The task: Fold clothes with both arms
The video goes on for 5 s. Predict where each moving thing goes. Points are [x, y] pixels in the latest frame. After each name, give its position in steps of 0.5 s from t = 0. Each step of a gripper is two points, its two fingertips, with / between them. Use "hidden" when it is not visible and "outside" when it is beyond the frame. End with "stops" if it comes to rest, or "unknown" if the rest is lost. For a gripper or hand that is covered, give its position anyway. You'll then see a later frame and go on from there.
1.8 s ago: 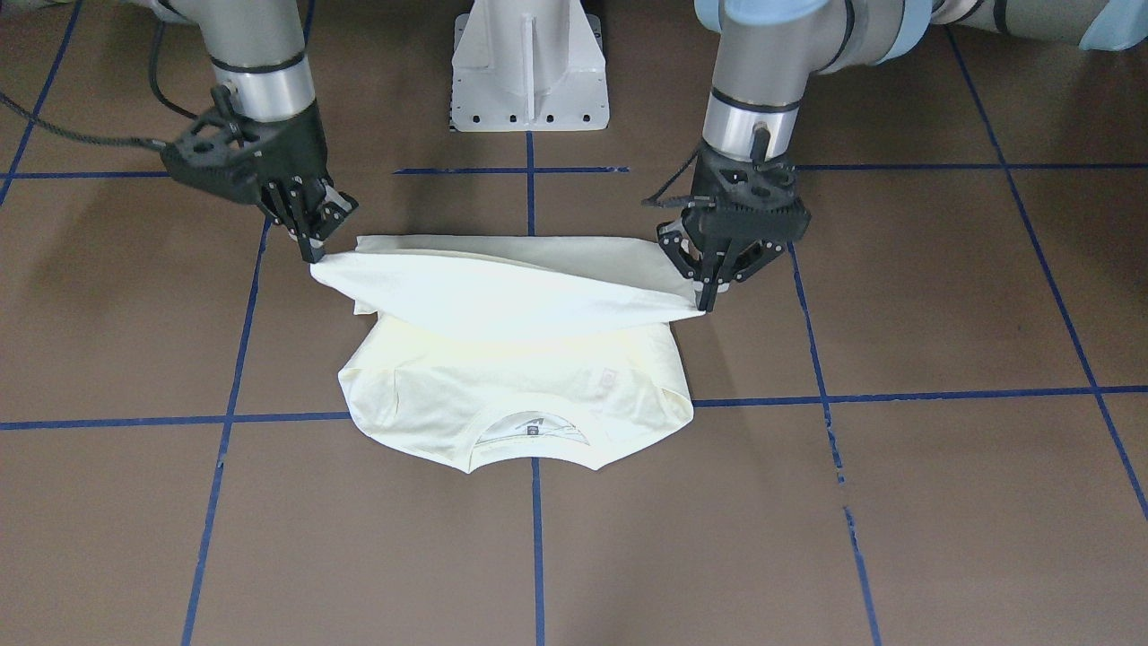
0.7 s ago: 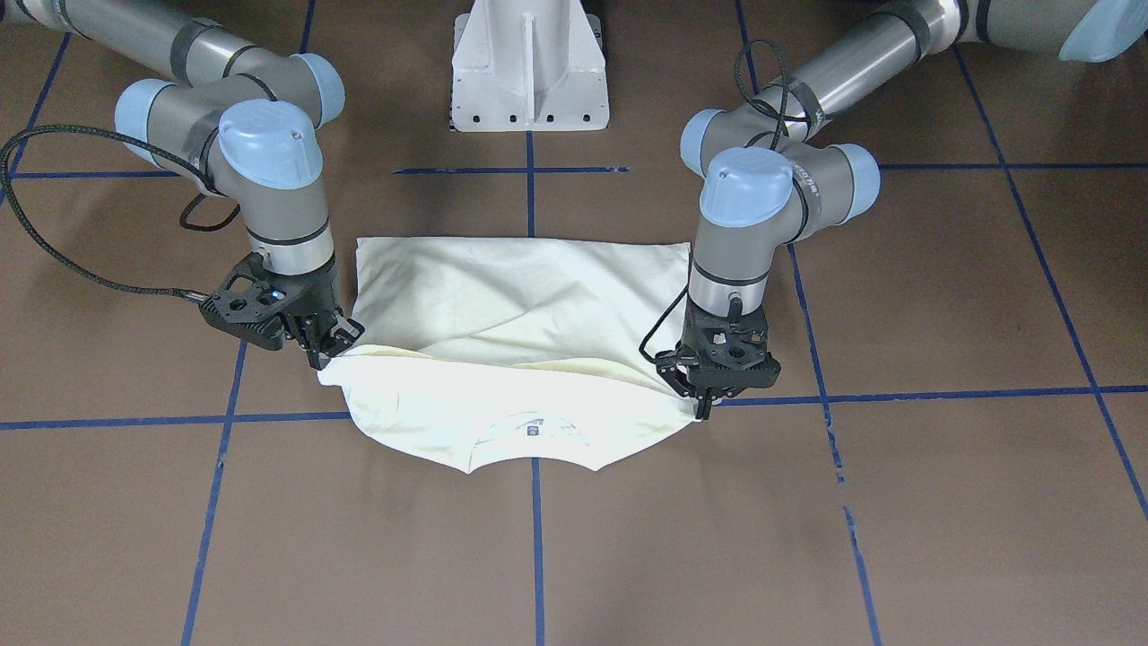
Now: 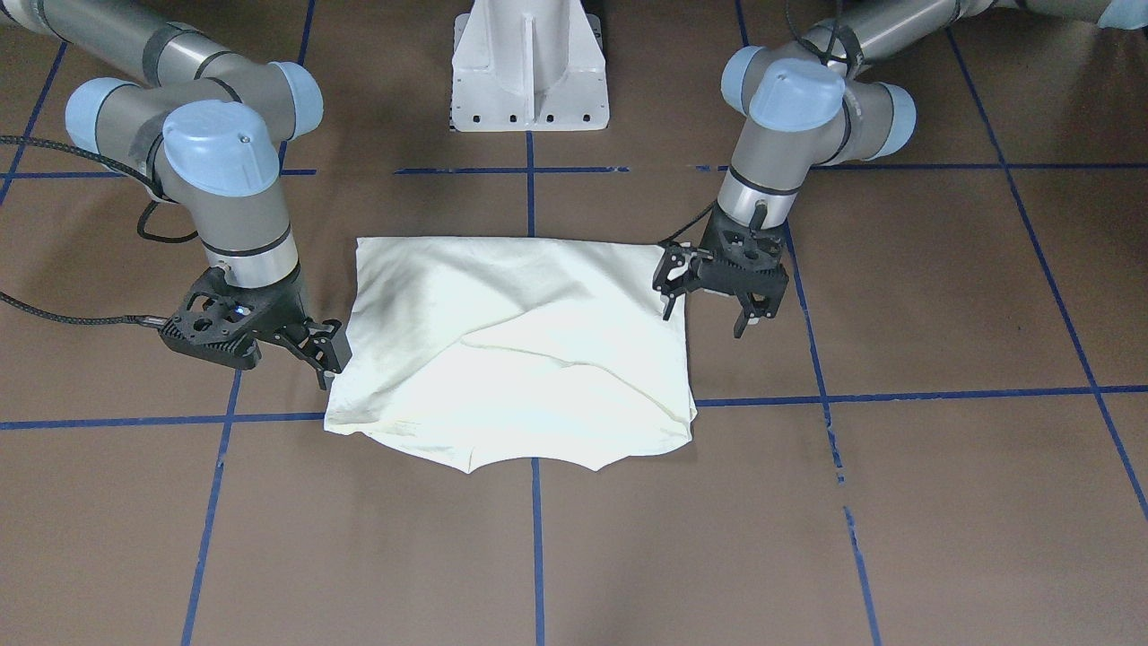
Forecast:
white T-shirt: [517, 346] [517, 346] [517, 346] [517, 346] [532, 355] [572, 375] [604, 419] [633, 459] stops
robot's left gripper: [732, 335]/[668, 318] [715, 269]/[662, 251] [701, 259]/[660, 246] [683, 253]/[662, 246] [690, 264]/[688, 263] [769, 371]/[766, 371] [787, 541]/[785, 540] [833, 577]/[793, 568] [860, 541]/[782, 516] [863, 535]/[785, 510] [868, 527]/[790, 503]
robot's right gripper: [325, 384]/[262, 367] [328, 384]/[259, 366] [329, 384]/[260, 366] [329, 383]/[260, 366] [330, 382]/[261, 365] [329, 382]/[260, 365] [333, 374]/[263, 358] [368, 356]/[299, 344] [478, 310]/[431, 309] [523, 280]/[489, 281] [527, 313]/[502, 314]

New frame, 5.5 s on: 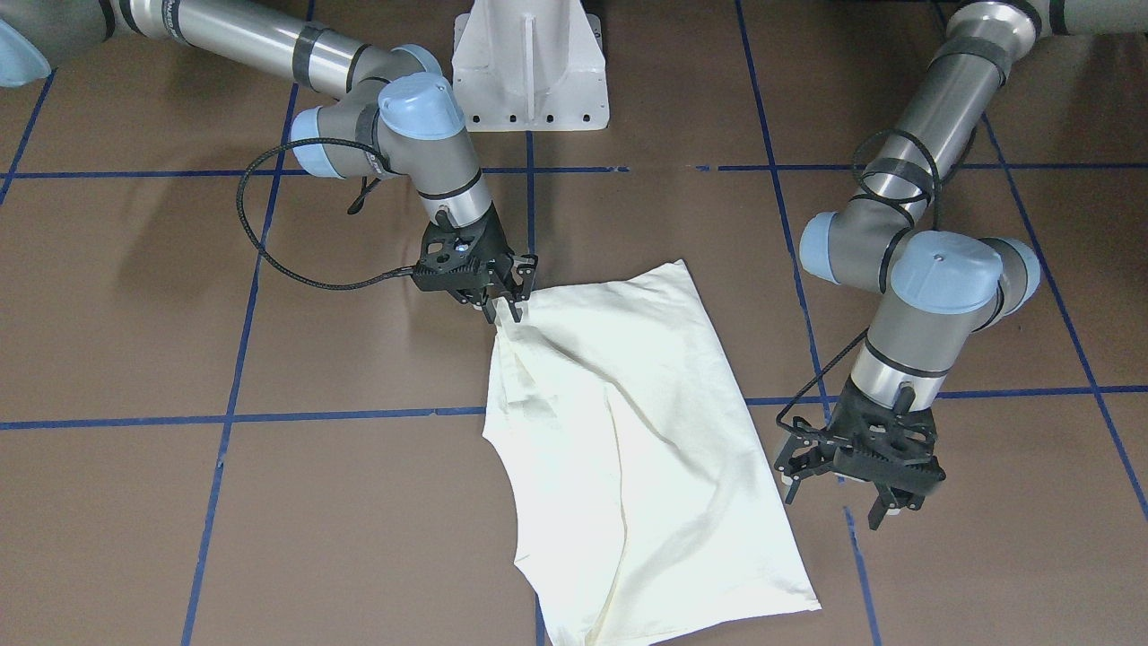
robot's left gripper: [866, 525]/[789, 500] [867, 523]/[790, 499] [867, 523]/[790, 499] [866, 522]/[789, 498] [865, 522]/[788, 498] [840, 511]/[765, 488] [813, 494]/[741, 472] stops
robot's right gripper: [518, 319]/[494, 320] [516, 318]/[495, 319] [507, 318]/[507, 318] [490, 305]/[490, 305] [498, 286]/[490, 286] [493, 313]/[440, 311] [499, 327]/[445, 320] [515, 333]/[468, 325] [519, 334]/[477, 327] [517, 334]/[481, 328] [505, 332]/[503, 332]

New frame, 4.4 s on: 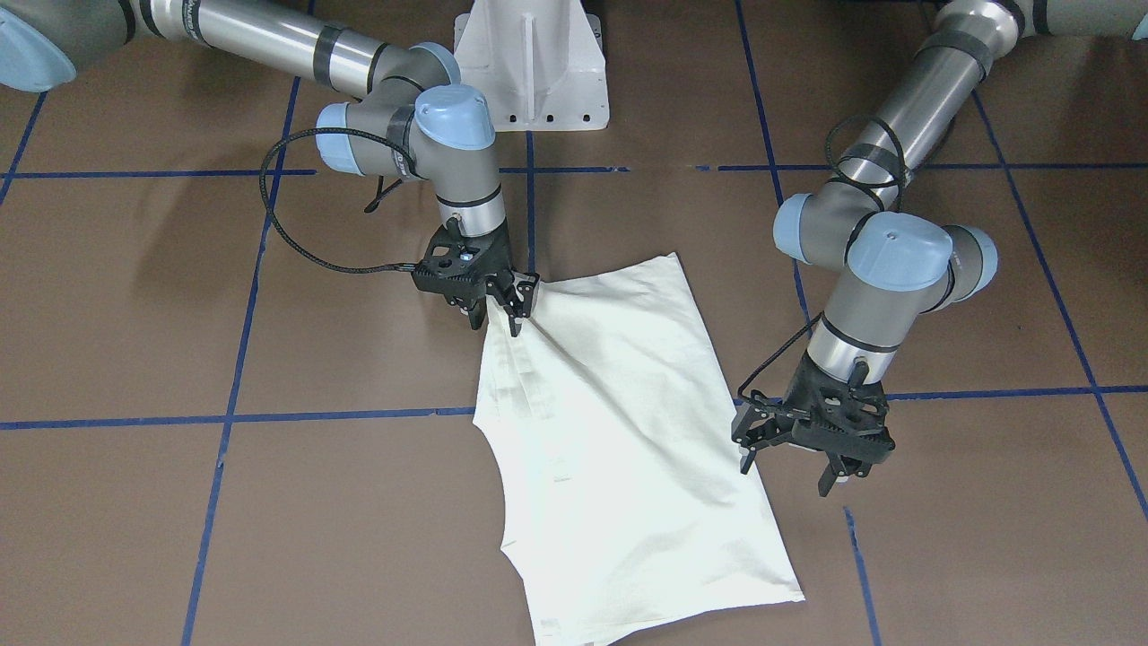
white T-shirt: [622, 452] [622, 452] [622, 452] [622, 452] [622, 452] [622, 452] [622, 452] [622, 452] [619, 451] [606, 445] [594, 439]
robot's left gripper: [817, 492]/[745, 471] [818, 492]/[746, 470] [808, 481]/[736, 458] [767, 374]/[706, 352] [714, 306]/[673, 297] [680, 283]/[649, 279] [686, 274]/[656, 270] [689, 268]/[659, 264] [682, 266]/[655, 263] [673, 266]/[657, 264] [660, 262]/[659, 262]
robot's right gripper: [517, 334]/[480, 328] [506, 332]/[502, 332] [508, 330]/[506, 330] [507, 331]/[505, 331] [505, 333]/[503, 332] [504, 333]/[502, 333] [503, 333]/[501, 332] [500, 333]/[498, 333] stops

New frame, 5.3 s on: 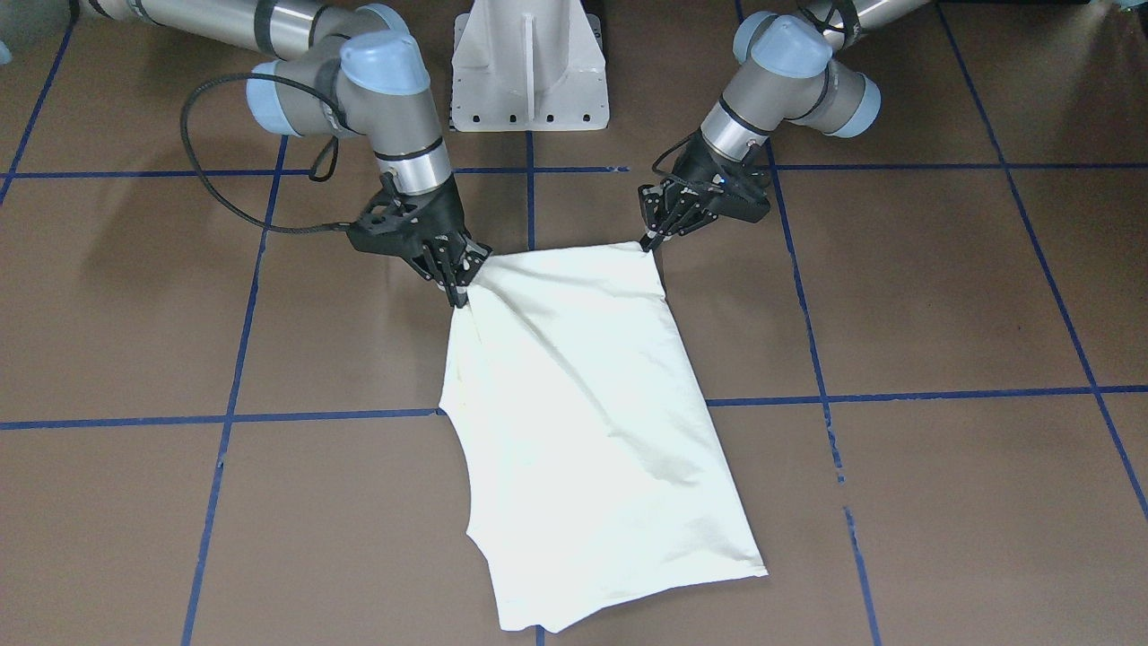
white T-shirt: [587, 436] [542, 350] [513, 299] [514, 320] [515, 352] [515, 372] [515, 380] stops
robot's left gripper: [645, 250]/[645, 250] [624, 168]/[623, 168] [590, 114]/[589, 114] [597, 169]/[597, 169] [593, 268]/[592, 268] [594, 349]/[593, 349] [608, 373]/[607, 373] [613, 378]/[612, 378] [643, 391]/[601, 385] [675, 392]/[606, 374] [680, 391]/[611, 373]
robot's right gripper: [467, 310]/[465, 310] [413, 202]/[412, 202] [411, 172]/[409, 172] [416, 239]/[415, 238] [406, 321]/[404, 321] [411, 370]/[409, 370] [412, 392]/[410, 391] [402, 402]/[400, 401] [408, 417]/[367, 401] [467, 379]/[403, 364] [503, 355]/[437, 351]

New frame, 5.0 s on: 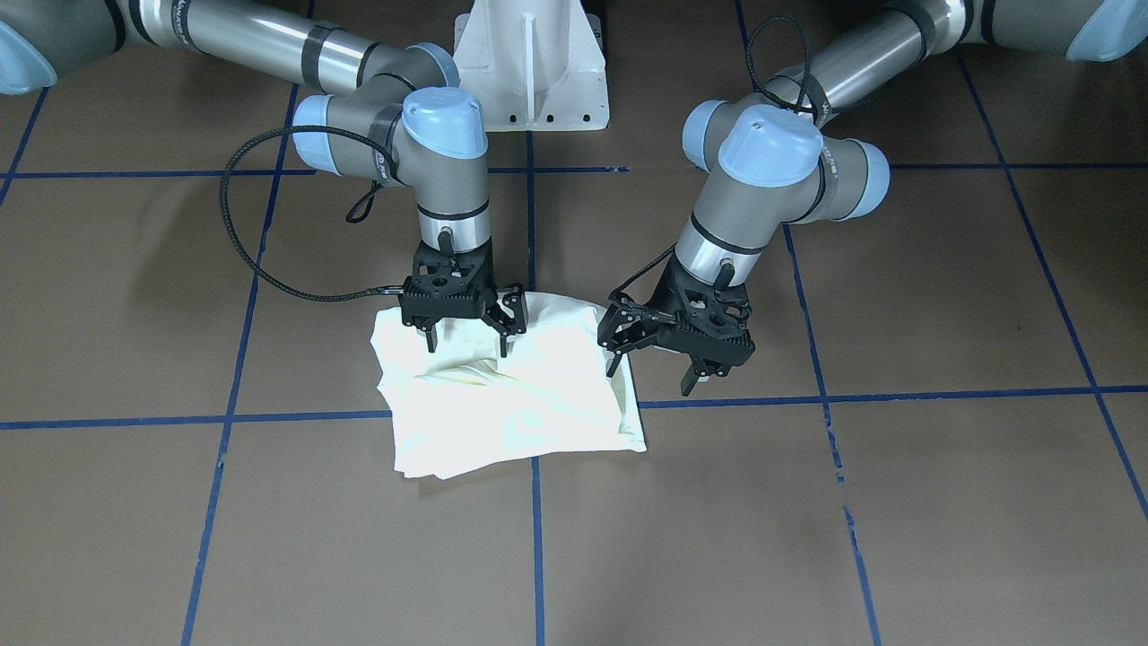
robot's left gripper: [680, 392]/[611, 373] [686, 391]/[618, 373] [688, 392]/[621, 374] [687, 389]/[621, 369] [645, 347]/[595, 303] [624, 339]/[588, 285] [620, 342]/[589, 291] [601, 323]/[579, 282] [587, 300]/[578, 282] [586, 279]/[585, 277] [607, 294]/[591, 256]
robot's right gripper: [503, 355]/[437, 350] [494, 365]/[430, 363] [478, 416]/[412, 409] [437, 494]/[364, 477] [442, 505]/[365, 489] stops

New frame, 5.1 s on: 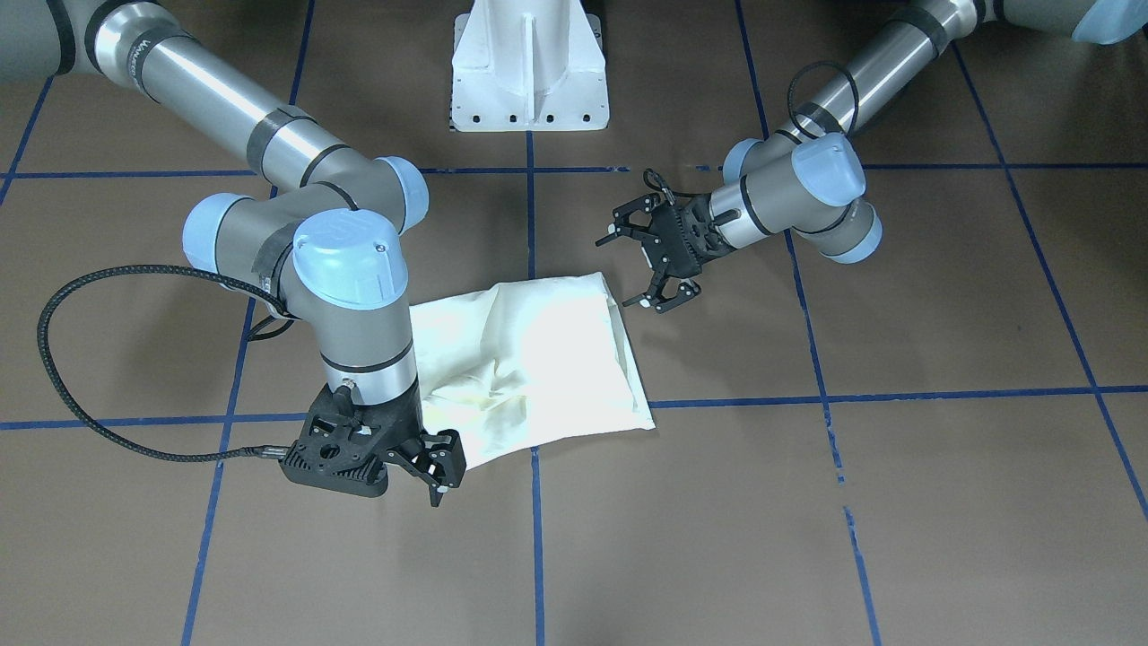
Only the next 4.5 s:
robot's left gripper: [619, 300]/[597, 248] [614, 270]/[581, 215] [584, 259]/[546, 215] [572, 265]/[533, 232] [580, 285]/[542, 259] [584, 292]/[545, 269] [584, 292]/[545, 271] [583, 291]/[545, 271] [611, 309]/[567, 286] [770, 370]/[710, 340]
robot's right gripper: [435, 499]/[359, 485] [438, 499]/[362, 484] [436, 498]/[360, 484] [436, 498]/[360, 484] [436, 498]/[360, 484] [434, 499]/[358, 484] [434, 499]/[358, 484] [436, 496]/[360, 482] [396, 487]/[318, 478] [188, 479]/[100, 486]

